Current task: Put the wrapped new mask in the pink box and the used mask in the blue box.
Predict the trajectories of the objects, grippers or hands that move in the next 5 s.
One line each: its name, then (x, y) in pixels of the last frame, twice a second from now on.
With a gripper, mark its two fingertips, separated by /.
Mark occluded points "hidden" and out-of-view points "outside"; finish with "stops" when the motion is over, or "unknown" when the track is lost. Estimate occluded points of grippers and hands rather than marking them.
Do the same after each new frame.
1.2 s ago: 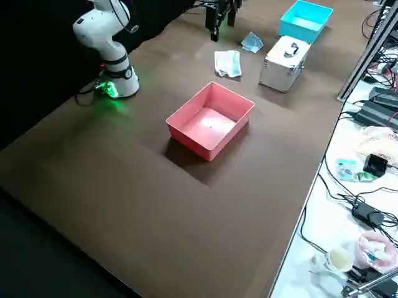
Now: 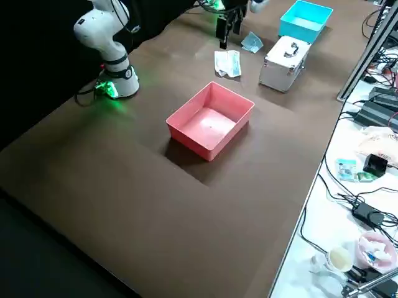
wrapped white mask: (228, 63) (228, 63) (228, 63) (228, 63) (228, 63) (227, 63) (228, 62) (230, 62) (233, 61) (228, 72) (219, 93)
folded blue mask: (252, 42) (252, 42) (252, 42) (252, 42) (256, 40) (269, 30) (282, 23) (293, 20) (305, 17) (308, 18) (304, 20)
left gripper: (223, 48)/(236, 34) (229, 62)/(240, 46) (230, 68)/(239, 52) (230, 73)/(238, 57) (227, 77)/(234, 63) (227, 75)/(232, 67) (227, 74)/(230, 70) (228, 72)/(230, 69) (229, 71)/(231, 68) (223, 83)/(225, 80) (213, 103)/(216, 99)
right gripper: outside (285, 14)/(292, 9) (269, 25)/(276, 18) (257, 34)/(263, 28) (258, 35)/(261, 32) (269, 27)/(271, 25) (280, 21)/(282, 19) (291, 18)/(293, 17) (303, 15)/(305, 14) (307, 15)/(309, 13) (307, 17)/(309, 12)

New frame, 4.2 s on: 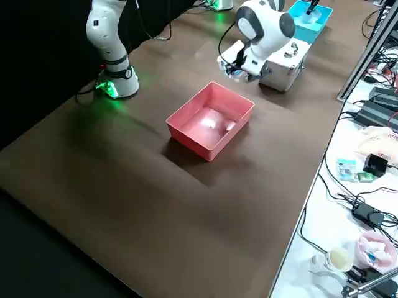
wrapped white mask: (234, 60) (224, 80) (215, 101) (209, 118) (210, 127) stops
folded blue mask: (310, 16) (306, 19) (303, 21) (301, 23) stops
left gripper: (229, 71)/(231, 68) (219, 91)/(222, 87) (209, 111)/(212, 107) (204, 124)/(208, 117) (208, 118)/(218, 103) (213, 94)/(228, 79) (218, 70)/(237, 54) (221, 53)/(242, 36) (219, 48)/(238, 32) (216, 45)/(234, 29) (210, 47)/(226, 31)

